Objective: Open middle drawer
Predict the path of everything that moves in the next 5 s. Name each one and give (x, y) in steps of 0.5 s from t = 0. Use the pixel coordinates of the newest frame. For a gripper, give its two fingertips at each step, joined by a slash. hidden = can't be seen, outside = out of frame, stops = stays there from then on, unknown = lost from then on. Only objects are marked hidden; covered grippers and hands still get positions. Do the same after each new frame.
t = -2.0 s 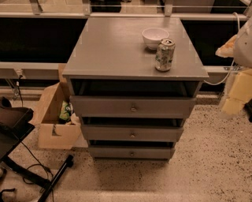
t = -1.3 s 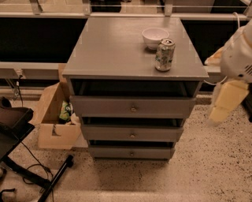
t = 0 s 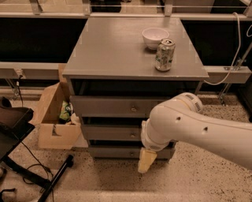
gray wooden drawer: (132, 130) (132, 130) (132, 130) (132, 130) (132, 130) (132, 130) (132, 130) (132, 130) (132, 130) (132, 132) (132, 136)
robot gripper: (142, 171)/(143, 126) (139, 172)/(141, 130) (136, 172)/(139, 133) (137, 168)/(139, 134) (143, 162)/(143, 131) (148, 158)/(147, 129) (147, 157)/(150, 129) (146, 155)/(151, 127) (146, 150)/(150, 124) (149, 139)/(151, 129) (155, 141)/(156, 135)

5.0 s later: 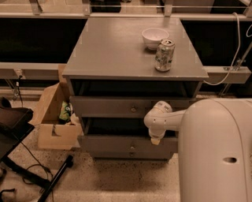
robot gripper: (155, 141)/(156, 135) (155, 140)/(156, 134) (155, 139)/(156, 134) (155, 141)/(156, 134) (155, 148)/(157, 133) (156, 154)/(158, 131) (158, 156)/(160, 133) (160, 153)/(161, 140) (161, 152)/(162, 141) (161, 151)/(161, 141) (160, 155)/(162, 140)

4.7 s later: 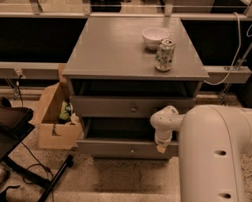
gray wooden drawer: (132, 137) (132, 138) (132, 138) (132, 141) (132, 143) stops
robot gripper: (161, 151)/(161, 141) (159, 158)/(162, 139) (157, 165)/(163, 138) (160, 169)/(164, 148) (163, 173)/(165, 157) (165, 179)/(166, 167) (162, 184)/(164, 162) (158, 188)/(161, 153) (159, 186)/(163, 150) (160, 182)/(164, 147) (162, 178)/(165, 145)

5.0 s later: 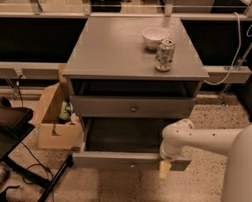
gray wooden drawer: (132, 144) (132, 146) (132, 147) (132, 149) stops
robot gripper: (162, 178)/(165, 145) (162, 175)/(164, 152) (162, 172)/(163, 158) (162, 170)/(163, 163) (163, 171)/(164, 165) (164, 172)/(164, 166) (165, 173)/(165, 167) stops

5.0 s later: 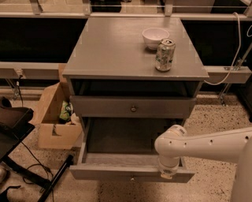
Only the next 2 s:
robot gripper: (166, 174)/(166, 168) (166, 175)/(166, 167) (166, 180)/(166, 165) (166, 187)/(166, 161) (166, 195)/(166, 157)

